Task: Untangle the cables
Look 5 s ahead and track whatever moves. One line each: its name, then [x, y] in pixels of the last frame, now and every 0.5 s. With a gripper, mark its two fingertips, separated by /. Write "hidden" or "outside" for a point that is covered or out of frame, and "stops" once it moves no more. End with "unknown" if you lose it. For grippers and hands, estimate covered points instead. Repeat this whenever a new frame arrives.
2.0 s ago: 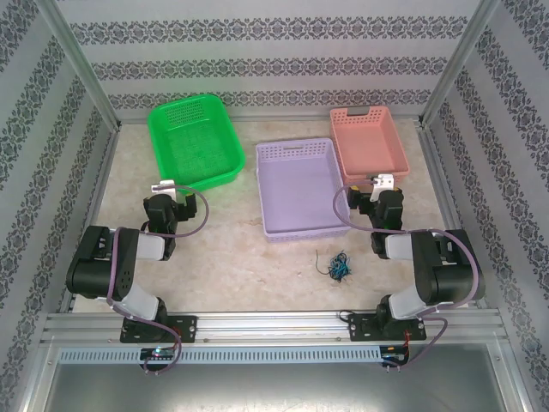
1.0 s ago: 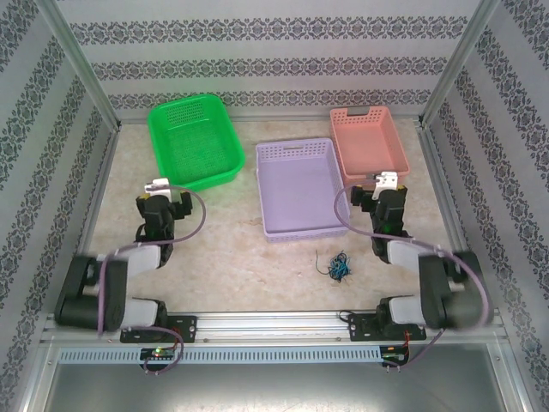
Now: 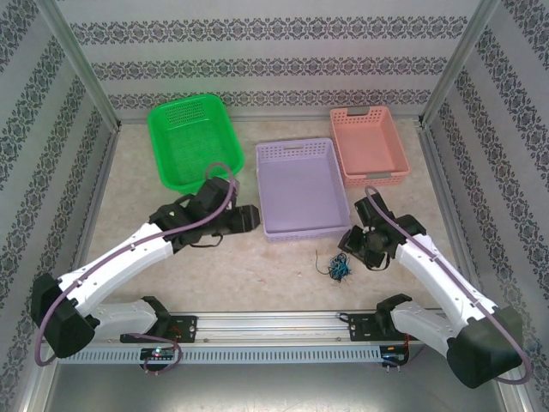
purple plastic basket: [302, 189] [302, 189] [302, 189] [302, 189] [302, 189] [302, 189] [302, 189] [302, 189] [292, 163] [290, 157] [290, 157]
blue cable: [340, 268] [335, 275] [268, 250] [228, 239] [226, 239] [226, 239] [229, 234] [233, 230] [237, 229] [255, 227] [264, 227]
blue cable: [339, 267] [334, 275] [267, 250] [227, 239] [226, 239] [225, 239] [228, 234] [232, 230] [236, 229] [254, 227] [264, 227]
yellow cable: [341, 269] [335, 276] [270, 251] [231, 239] [229, 240] [228, 239] [231, 234] [235, 230] [239, 229] [256, 228] [265, 227]
black and blue cable tangle: [337, 266] [331, 273] [264, 249] [226, 240] [223, 241] [222, 240] [227, 235] [232, 232] [235, 230] [252, 229] [262, 228]
robot's left gripper: [237, 219]/[255, 217] [247, 231]/[263, 230] [214, 211]/[230, 197] [217, 245]/[226, 225] [218, 239]/[224, 218] [219, 235]/[226, 216] [224, 223]/[224, 222] [226, 220]/[226, 219] [227, 220]/[228, 219] [247, 216]/[247, 215] [263, 210]/[263, 210]
robot's right gripper: [344, 248]/[357, 257] [336, 266]/[336, 266] [260, 238]/[260, 238] [229, 230]/[229, 230] [226, 232]/[226, 232] [225, 231]/[226, 231] [242, 226]/[251, 226] [311, 250]/[318, 253] [297, 203]/[304, 205] [262, 218]/[273, 226] [262, 215]/[267, 227]

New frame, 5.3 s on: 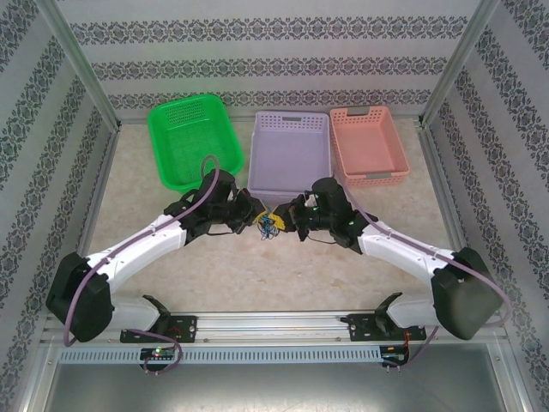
blue cable: [269, 227] [278, 230] [283, 236] [280, 239] [277, 238] [273, 238] [274, 233] [276, 233] [283, 233] [290, 231] [293, 234]
blue cable: [268, 227] [276, 230] [281, 235] [278, 238] [274, 237] [270, 236] [271, 232] [264, 232] [258, 235] [253, 236] [253, 240]
yellow cable: [269, 227] [277, 231] [282, 238] [279, 241] [275, 240] [271, 241] [271, 236] [265, 236] [264, 239] [264, 242] [264, 244]
black and blue cable tangle: [267, 227] [275, 232] [280, 238] [277, 241] [272, 240] [267, 240] [268, 235] [260, 234] [248, 239] [240, 241] [242, 246]
robot's left gripper: [265, 211]/[265, 211] [258, 222]/[262, 218] [253, 237]/[263, 227] [268, 233]/[269, 232] [258, 225]/[258, 225] [263, 225]/[263, 225] [267, 221]/[267, 221] [248, 219]/[248, 219] [228, 231]/[228, 231] [210, 237]/[210, 237] [209, 233]/[209, 233]
robot's right gripper: [271, 216]/[272, 217] [284, 219]/[284, 220] [288, 228]/[288, 229] [283, 231]/[284, 232] [288, 231]/[295, 237] [284, 228]/[292, 239] [283, 234]/[283, 234] [312, 231]/[312, 231] [336, 225]/[336, 225] [368, 217]/[368, 217] [376, 216]/[376, 216]

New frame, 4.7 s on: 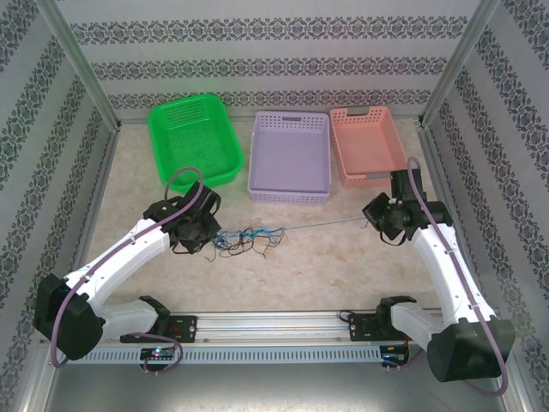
blue cable: [293, 229] [293, 238] [293, 242] [294, 239] [298, 207] [311, 180] [320, 174] [328, 175] [336, 175] [343, 163] [332, 143]
blue cable: [250, 236] [255, 243] [257, 246] [257, 246] [233, 240] [220, 241] [219, 237] [220, 232] [220, 227] stops
yellow cable: [262, 243] [266, 244] [267, 245] [265, 245] [236, 239] [224, 239] [223, 236] [225, 232] stops
black and blue cable tangle: [238, 242] [245, 248] [248, 251] [248, 251] [228, 244] [215, 246] [212, 242] [213, 236] [214, 231] stops
robot's left gripper: [208, 236]/[209, 235] [212, 244]/[216, 241] [241, 232]/[254, 225] [247, 257]/[267, 256] [228, 249]/[228, 249] [215, 250]/[215, 250] [223, 242]/[223, 241] [212, 240]/[212, 240] [231, 207]/[247, 199] [242, 171]/[255, 166] [247, 167]/[260, 164]
robot's right gripper: [371, 217]/[371, 217] [366, 211]/[367, 212] [347, 225]/[348, 225] [349, 216]/[349, 216] [378, 172]/[378, 173] [416, 123]/[416, 124] [415, 107]/[415, 107] [430, 84]/[430, 84] [402, 91]/[402, 91] [358, 80]/[359, 81] [379, 48]/[380, 48]

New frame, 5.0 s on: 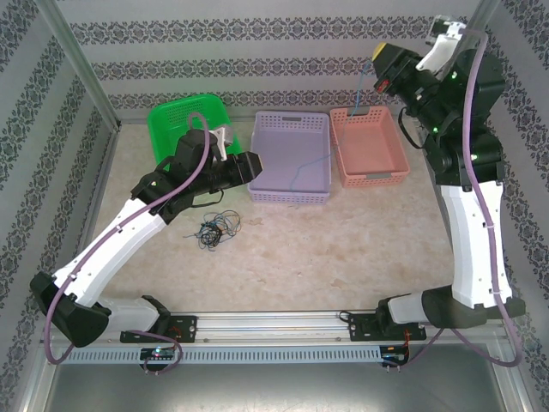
blue cable: [332, 142] [374, 86] [375, 111] [377, 136] [359, 145] [359, 155] stops
blue cable: [220, 227] [220, 227] [220, 227] [220, 227] [220, 227] [220, 227] [220, 227] [226, 232] [248, 248] stops
yellow cable: [226, 228] [226, 228] [226, 228] [226, 228] [226, 228] [226, 228] [226, 228] [232, 232] [255, 248] stops
black and blue cable tangle: [214, 231] [214, 231] [214, 231] [214, 231] [214, 231] [214, 231] [214, 231] [219, 235] [239, 253] stops
robot's left gripper: [247, 167]/[260, 164] [246, 170]/[259, 167] [253, 166]/[268, 164] [256, 168]/[271, 167] [250, 171]/[264, 169] [244, 181]/[259, 177] [200, 231]/[213, 220] [222, 244]/[222, 244] [244, 257]/[244, 257] stops
robot's right gripper: [380, 47]/[380, 48] outside [425, 10]/[426, 10] [401, 66]/[402, 66] [377, 102]/[378, 102] [375, 95]/[384, 102] [291, 153]/[301, 154] [254, 223]/[265, 225] [258, 228]/[269, 232] [262, 238]/[270, 241] [266, 235]/[266, 235]

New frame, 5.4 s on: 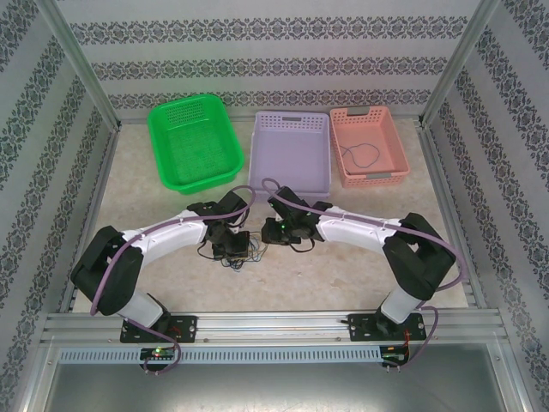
blue cable: [246, 250] [253, 240] [259, 229] [264, 224] [267, 226] [280, 225] [292, 224] [272, 234] stops
yellow cable: [255, 247] [269, 236] [283, 224] [298, 217] [311, 216] [305, 210] [299, 204] [292, 232] [292, 241] [293, 244] [305, 234]
black and blue cable tangle: [238, 253] [239, 245] [240, 237] [231, 234] [213, 235] [214, 233] stops
robot's left gripper: [244, 256]/[244, 256] [245, 256]/[245, 256] [235, 254]/[235, 254] [227, 246]/[227, 246] [209, 242]/[209, 242] [211, 238]/[222, 233] [228, 212]/[242, 200] [240, 238]/[252, 221] [257, 239]/[269, 226] [259, 254]/[275, 246] [260, 250]/[260, 250]
robot's right gripper: [265, 238]/[270, 238] [261, 239]/[268, 239] [290, 220]/[290, 220] [345, 198]/[345, 198] [372, 195]/[372, 195] [362, 181]/[363, 182] [314, 176]/[314, 176] [303, 214]/[304, 214] [312, 230]/[313, 230] [317, 230]/[317, 230] [334, 222]/[335, 222]

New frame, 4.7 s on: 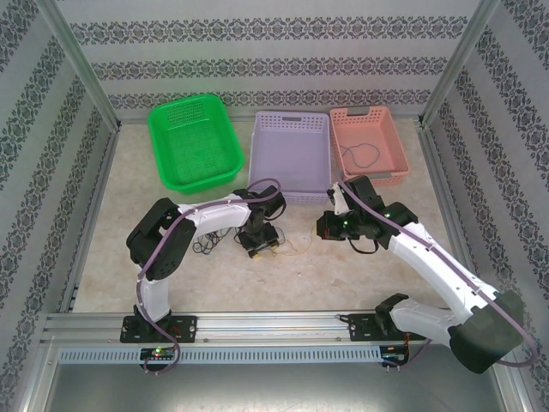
yellow cable: [293, 245] [312, 227] [364, 186] [363, 154] [326, 138] [284, 140] [275, 142] [278, 167] stops
robot's left gripper: [259, 254]/[271, 249] [256, 249]/[256, 249] [249, 248]/[249, 248] [242, 233]/[259, 225] [246, 214]/[264, 200] [229, 219]/[245, 206] [230, 215]/[245, 208] [237, 162]/[255, 161] [240, 216]/[253, 213] [237, 257]/[253, 252] [247, 253]/[260, 247]
robot's right gripper: [318, 230]/[318, 230] [358, 195]/[359, 195] [409, 141]/[410, 141] [392, 117]/[392, 117] [343, 116]/[343, 116] [300, 118]/[300, 118] [291, 120]/[291, 120] [301, 145]/[310, 153] [304, 214]/[313, 216] [306, 246]/[315, 247] [306, 246]/[314, 247]

